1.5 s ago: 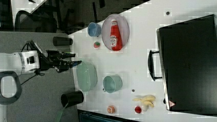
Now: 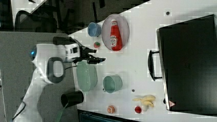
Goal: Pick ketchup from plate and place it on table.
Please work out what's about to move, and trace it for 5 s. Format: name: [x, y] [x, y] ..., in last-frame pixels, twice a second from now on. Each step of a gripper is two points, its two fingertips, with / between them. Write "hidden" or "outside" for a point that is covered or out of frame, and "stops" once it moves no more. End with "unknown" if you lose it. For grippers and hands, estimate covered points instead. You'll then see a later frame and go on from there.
red ketchup bottle: [116, 36] [116, 36] [116, 36] [116, 36] [115, 35] [110, 37] [100, 42] [90, 47] [97, 58] [122, 74] [130, 74]
black robot gripper: [97, 51]/[105, 59] [103, 46]/[110, 52] [110, 41]/[115, 45] [116, 36]/[121, 38] [117, 35]/[120, 37] [112, 38]/[116, 39] [103, 44]/[106, 45] [93, 51]/[97, 50] [100, 62]/[104, 61] [125, 78]/[128, 78] [131, 77]/[134, 78]

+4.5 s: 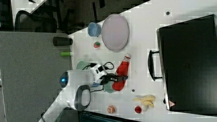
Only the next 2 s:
red ketchup bottle: [121, 74] [130, 74] [133, 73] stops
black robot gripper: [124, 78]/[128, 78] [131, 77]/[134, 78] [119, 71]/[128, 75] [91, 69]/[101, 79] [70, 70]/[80, 83]

